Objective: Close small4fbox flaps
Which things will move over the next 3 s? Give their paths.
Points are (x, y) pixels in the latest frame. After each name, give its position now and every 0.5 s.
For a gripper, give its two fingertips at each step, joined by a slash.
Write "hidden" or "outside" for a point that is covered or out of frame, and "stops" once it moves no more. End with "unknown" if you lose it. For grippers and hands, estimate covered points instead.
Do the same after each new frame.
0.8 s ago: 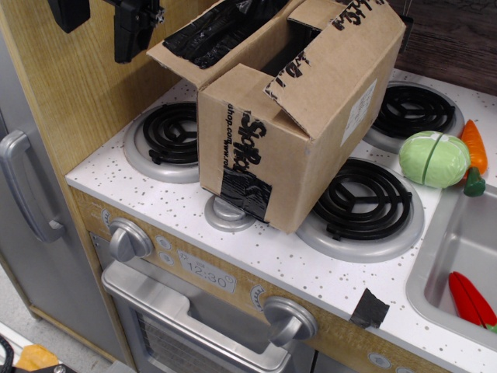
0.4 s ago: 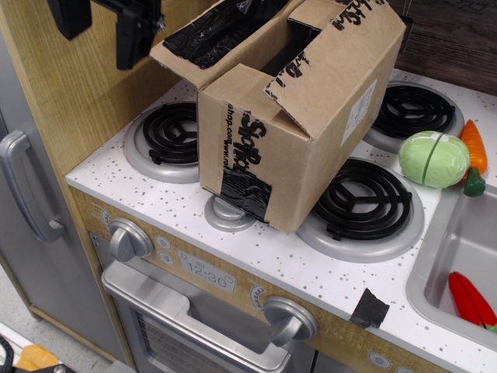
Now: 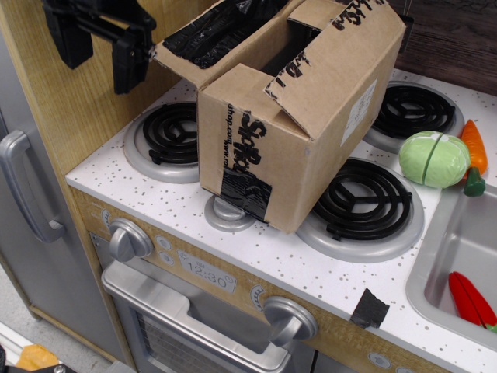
cardboard box: (286, 96) (286, 96) (286, 96) (288, 96) (294, 97) (300, 98) (307, 101)
black robot gripper: (78, 64)/(125, 92) (76, 66)/(118, 95) (81, 49)/(124, 83) (90, 45)/(135, 79) (111, 42)/(157, 75) (138, 35)/(185, 69) (174, 30)/(223, 60)

